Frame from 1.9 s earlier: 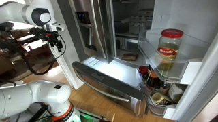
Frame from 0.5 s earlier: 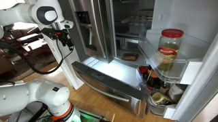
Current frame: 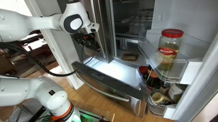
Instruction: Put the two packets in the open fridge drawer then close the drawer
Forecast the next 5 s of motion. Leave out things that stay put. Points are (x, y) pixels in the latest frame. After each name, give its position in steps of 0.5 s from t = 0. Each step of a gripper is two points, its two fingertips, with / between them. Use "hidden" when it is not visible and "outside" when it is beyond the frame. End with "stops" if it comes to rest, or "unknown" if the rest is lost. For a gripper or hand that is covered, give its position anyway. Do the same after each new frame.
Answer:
gripper: (99, 52)/(94, 47) (106, 53)/(101, 48) (106, 55)/(101, 50) (119, 61)/(114, 56) (128, 63)/(123, 58) (131, 62)/(125, 58) (130, 61)/(125, 56) (128, 61)/(125, 55) (130, 61)/(126, 54) (131, 61)/(128, 55) (130, 59)/(126, 54)

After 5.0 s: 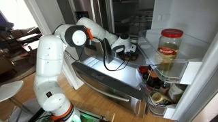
brown and yellow snack packet: (129, 58) (129, 58) (129, 57) (128, 56) (127, 55) (125, 55) (124, 56) stops
gripper: (130, 59)/(126, 54) (132, 60)/(128, 54) (132, 59)/(129, 55) (131, 57)/(130, 56) (130, 57)/(129, 55) (127, 54)/(126, 53) (126, 53)/(125, 51) (126, 54)/(126, 54) (127, 57)/(125, 54) (129, 59)/(125, 53) (130, 58)/(126, 52)

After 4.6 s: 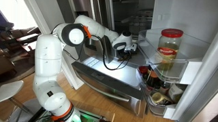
brown snack packet: (130, 53) (130, 53) (131, 53) (131, 52) (131, 52) (130, 51) (129, 47) (124, 47) (121, 55) (122, 77) (122, 82)
gripper: (129, 59)/(125, 53) (130, 58)/(126, 52) (130, 56)/(128, 53) (130, 54)/(129, 53) (130, 53)/(130, 53) (129, 51)/(129, 51) (129, 47)/(128, 47) (122, 47)/(122, 46) (119, 54)/(119, 53) (119, 58)/(117, 55) (125, 58)/(120, 53)

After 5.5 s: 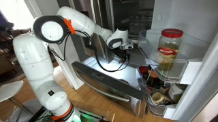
gripper: (126, 61)/(120, 57) (127, 62)/(122, 58) (126, 60)/(124, 58) (125, 59)/(125, 59) (124, 56)/(123, 56) (121, 52)/(120, 51) (124, 58)/(120, 55) (127, 61)/(120, 57) (126, 61)/(123, 59) (125, 59)/(125, 59) (124, 58)/(124, 57)

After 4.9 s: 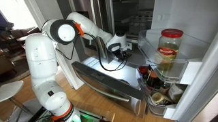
brown and yellow snack packet: (125, 58) (124, 60) (118, 63) (118, 75) (118, 78) stops
gripper: (124, 58)/(124, 58) (123, 60)/(123, 60) (117, 60)/(117, 59) (114, 64)/(115, 59) (110, 68)/(109, 62) (108, 73)/(106, 66) (106, 74)/(103, 68) (104, 81)/(98, 76) (107, 80)/(100, 77) (108, 82)/(101, 78) (109, 90)/(102, 85)

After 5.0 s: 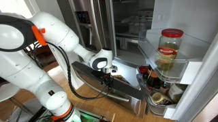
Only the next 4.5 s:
brown snack packet: (123, 82) (123, 82) (125, 79) (128, 75) hidden hidden hidden hidden hidden hidden
brown and yellow snack packet: (118, 78) (118, 77) (120, 75) (122, 72) (124, 69) (126, 67) hidden hidden hidden hidden
stainless steel fridge drawer: (109, 81) (109, 81) (111, 79) (113, 76) (115, 74) (116, 73) stops
gripper: (109, 90)/(102, 85) (112, 92)/(105, 87) (118, 91)/(112, 86) (123, 85)/(116, 81) (123, 82)/(117, 77) (126, 80)/(120, 75) (125, 76)/(120, 72) (121, 75)/(115, 71) (118, 71)/(112, 68) (109, 62)/(102, 58)

